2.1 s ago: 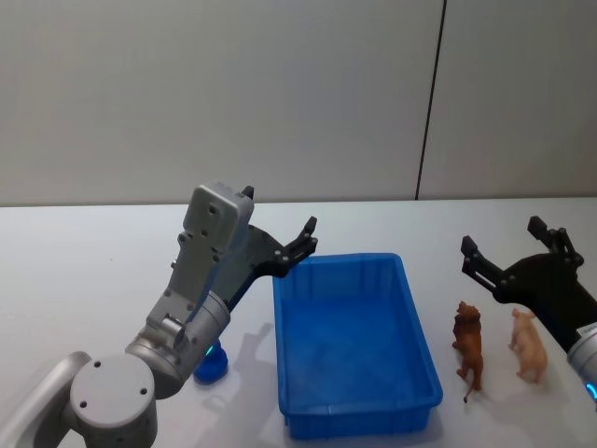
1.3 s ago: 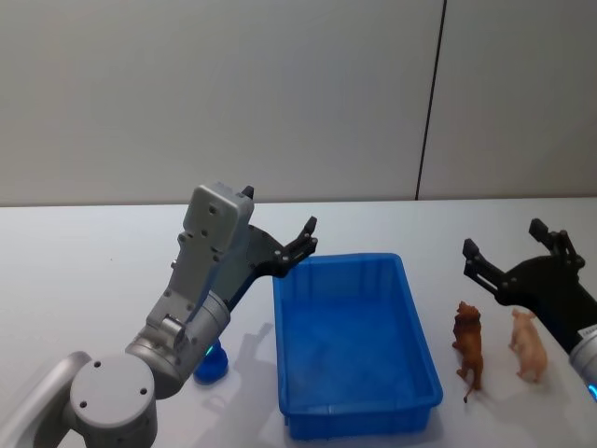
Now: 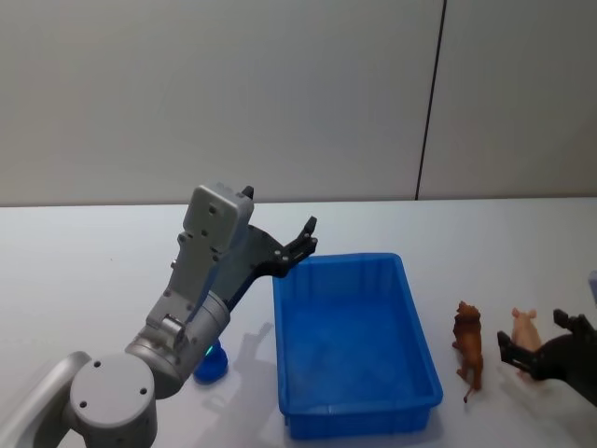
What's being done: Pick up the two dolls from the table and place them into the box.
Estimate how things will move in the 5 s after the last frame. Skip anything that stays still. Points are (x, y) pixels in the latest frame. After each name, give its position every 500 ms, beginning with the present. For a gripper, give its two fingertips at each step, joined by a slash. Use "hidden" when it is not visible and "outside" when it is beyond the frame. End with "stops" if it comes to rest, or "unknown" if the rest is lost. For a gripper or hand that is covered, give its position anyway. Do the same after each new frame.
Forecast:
pink toy pig: (528, 345) (528, 345) (526, 343) (521, 317) (509, 264) (453, 247) (394, 312) (361, 380) stops
robot's right gripper: (501, 341)/(553, 319) (496, 363)/(545, 343) (503, 361)/(532, 350) (509, 330)/(529, 322) (495, 279)/(515, 269) (442, 259)/(460, 247) (374, 288)/(396, 268) (355, 304)/(395, 269) (406, 312)/(452, 281) (449, 341)/(497, 314) (451, 369)/(496, 343)

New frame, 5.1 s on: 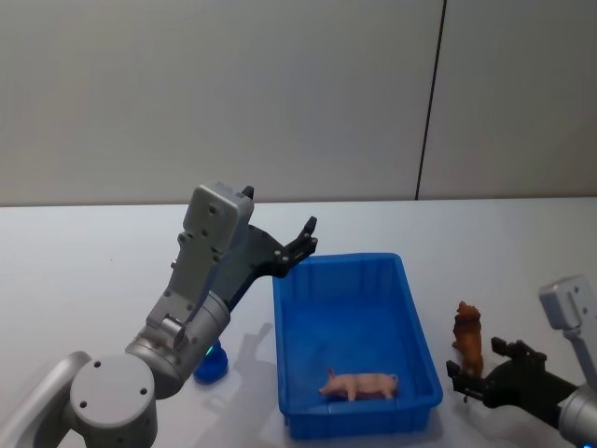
brown toy lion: (468, 344) (464, 341) (462, 306) (432, 273) (389, 264) (375, 336) stops
robot's left gripper: (250, 188)/(310, 219) (250, 188)/(310, 219) (250, 188)/(310, 219) (250, 188)/(310, 219) (250, 188)/(310, 219) (250, 188)/(310, 219) (250, 188)/(310, 219) (240, 198)/(300, 227) (199, 247)/(260, 272) (184, 294)/(241, 320) (186, 314)/(238, 340)
robot's right gripper: (451, 370)/(492, 347) (455, 369)/(477, 358) (463, 340)/(476, 333) (444, 293)/(457, 285) (384, 284)/(399, 272) (365, 292)/(398, 264) (403, 301)/(447, 267) (426, 307)/(471, 273) (433, 309)/(478, 276) stops

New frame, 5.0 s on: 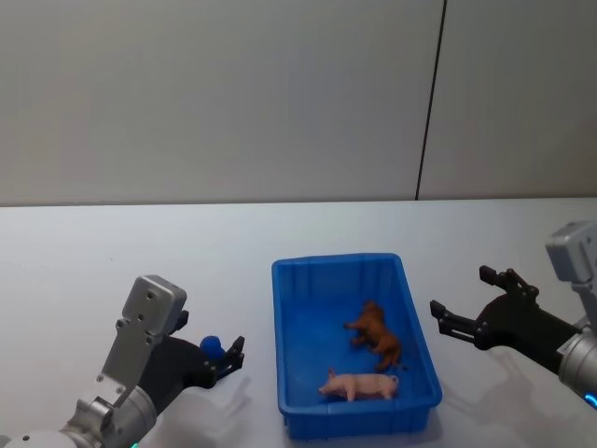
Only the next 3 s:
round blue toy figure: (211, 360) (210, 359) (210, 358) (212, 341) (216, 315) (271, 325) (315, 334)
robot's left gripper: (186, 314)/(238, 340) (185, 329)/(235, 354) (196, 340)/(228, 356) (201, 342)/(224, 354) (212, 299)/(232, 309) (267, 261)/(283, 270) (297, 253)/(335, 278)

